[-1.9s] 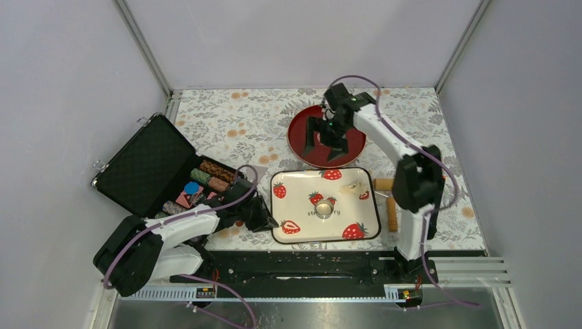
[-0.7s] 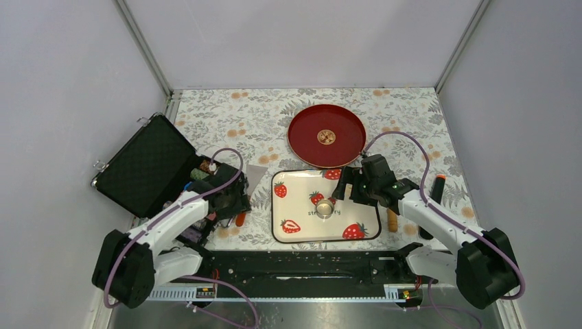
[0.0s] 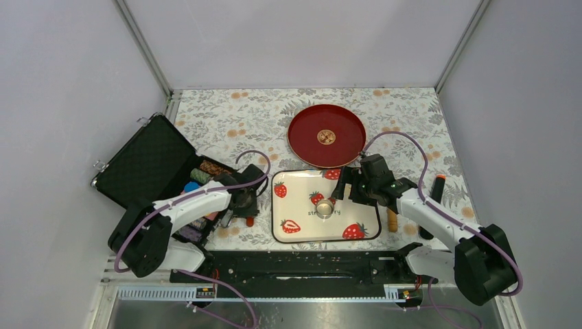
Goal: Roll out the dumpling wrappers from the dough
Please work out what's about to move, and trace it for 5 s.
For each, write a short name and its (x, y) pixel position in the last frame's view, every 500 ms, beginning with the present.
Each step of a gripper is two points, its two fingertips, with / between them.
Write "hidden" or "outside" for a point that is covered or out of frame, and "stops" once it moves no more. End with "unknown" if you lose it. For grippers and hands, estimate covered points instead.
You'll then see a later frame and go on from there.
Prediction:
metal ring cutter: (324, 209) (324, 209) (324, 209) (324, 209) (324, 209) (324, 209) (323, 208) (326, 192) (349, 170) (370, 164) (376, 165)
robot's right gripper: (332, 195)/(354, 200) (332, 195)/(354, 200) (332, 195)/(354, 200) (332, 196)/(354, 201) (325, 196)/(344, 199) (328, 208)/(333, 208) (331, 209)/(331, 209) (333, 193)/(334, 193) (357, 170)/(358, 170) (385, 163)/(386, 163) (378, 160)/(394, 169)

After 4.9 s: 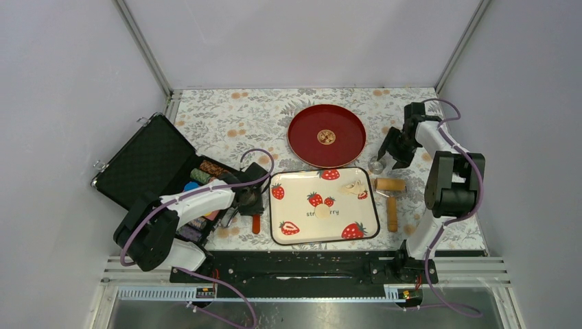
metal scraper with orange handle: (257, 200) (254, 197) (251, 197) (250, 204) (252, 208) (255, 195) (262, 177) (273, 165) (278, 183) (285, 199) (286, 200)
robot's left gripper: (254, 214)/(259, 213) (247, 214)/(253, 213) (243, 204)/(249, 203) (243, 221)/(256, 220) (251, 222)/(255, 222) (252, 214)/(257, 214) (253, 196)/(258, 196) (259, 179)/(263, 183) (257, 193)/(259, 198) (266, 205)/(268, 210) (266, 206)/(269, 211)
robot's right gripper: (378, 159)/(393, 167) (375, 168)/(394, 179) (372, 177)/(391, 189) (370, 184)/(389, 196) (369, 183)/(388, 195) (367, 183)/(387, 195) (366, 183)/(386, 196) (365, 185)/(385, 198) (363, 187)/(383, 198) (327, 188)/(332, 191) (299, 193)/(299, 194)

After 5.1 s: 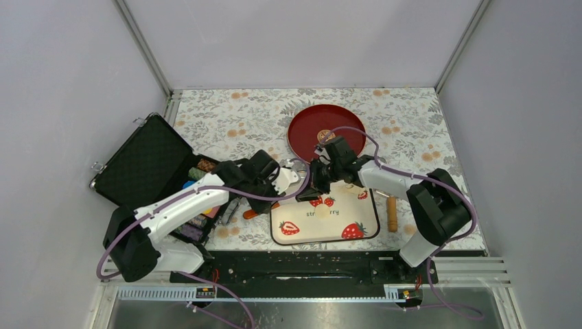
metal scraper with orange handle: (286, 200) (283, 199) (278, 200) (278, 207) (278, 211) (281, 213) (283, 214) stops
robot's right gripper: (297, 194)/(297, 195) (297, 199)/(298, 199) (303, 180)/(312, 183) (354, 189)/(364, 194) (368, 202)/(378, 206) stops

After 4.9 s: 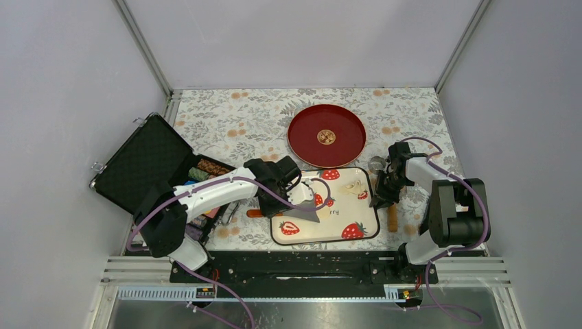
metal scraper with orange handle: (287, 213) (287, 213) (288, 213) (289, 213) (291, 212) (295, 211) (304, 206) (309, 197) (310, 184) (308, 168) (306, 150)
round dough wrapper: (322, 211) (322, 211) (322, 211) (323, 211) (323, 211) (324, 210) (332, 204) (337, 190) (334, 173) (332, 153) (329, 132)
robot's left gripper: (270, 211)/(271, 216) (270, 210)/(271, 215) (270, 211)/(271, 216) (271, 212)/(272, 217) (276, 210)/(276, 215) (278, 211)/(279, 216) (287, 210)/(289, 215) (291, 203)/(293, 208) (287, 193)/(290, 197) (289, 177)/(292, 181) (293, 156)/(297, 159)
robot's right gripper: (370, 205)/(375, 207) (370, 205)/(375, 207) (370, 205)/(375, 207) (370, 205)/(375, 207) (371, 205)/(375, 207) (371, 205)/(375, 207) (369, 206)/(373, 207) (366, 204)/(373, 207) (367, 199)/(375, 203) (361, 184)/(363, 184) (334, 141)/(334, 141)

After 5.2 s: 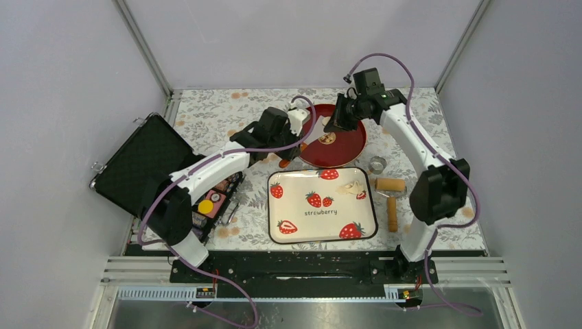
metal scraper with orange handle: (306, 141) (306, 141) (307, 140) (309, 139) (312, 141) (313, 143) (310, 144) (306, 148) (300, 166) (301, 170) (300, 171)
round dough wrapper: (327, 122) hidden hidden hidden hidden (328, 139) (326, 141) stops
robot's left gripper: (295, 150)/(299, 152) (297, 147)/(301, 150) (295, 148)/(299, 150) (296, 145)/(300, 148) (300, 148)/(304, 150) (302, 147)/(306, 149) (300, 147)/(304, 149) (299, 142)/(302, 144) (293, 145)/(297, 148) (287, 166)/(298, 174) (292, 173)/(303, 180)
robot's right gripper: (325, 130)/(325, 130) (321, 134)/(321, 134) (320, 134)/(320, 134) (322, 138)/(322, 138) (325, 142)/(325, 142) (327, 144)/(327, 144) (329, 146)/(329, 146) (329, 148)/(329, 148) (330, 149)/(330, 149) (338, 147)/(340, 147) (347, 155)/(349, 155)

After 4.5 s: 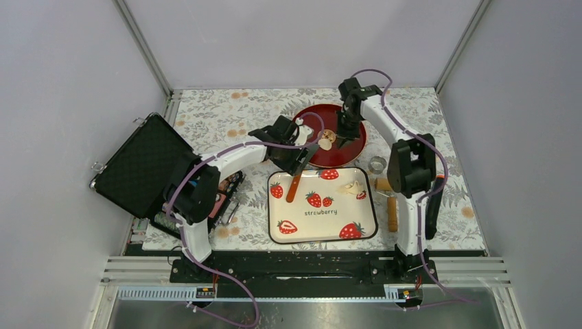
metal scraper with orange handle: (301, 170) (300, 171) (301, 172) (297, 160) (278, 158) (263, 178) (258, 194) stops
robot's left gripper: (287, 165)/(298, 173) (292, 173)/(303, 180) (295, 178)/(299, 180) (294, 171)/(298, 172) (274, 164)/(278, 165) (255, 191)/(260, 192) (247, 194)/(262, 194) (239, 180)/(261, 178) (216, 162)/(241, 163) (201, 166)/(229, 164) (201, 168)/(227, 165)
robot's right gripper: (338, 147)/(340, 147) (347, 155)/(349, 155) (347, 154)/(350, 155) (340, 152)/(357, 158) (344, 167)/(367, 173) (355, 190)/(379, 196) (362, 195)/(386, 201) (362, 195)/(387, 200) (368, 178)/(393, 184) (370, 174)/(394, 176) (380, 172)/(405, 176)

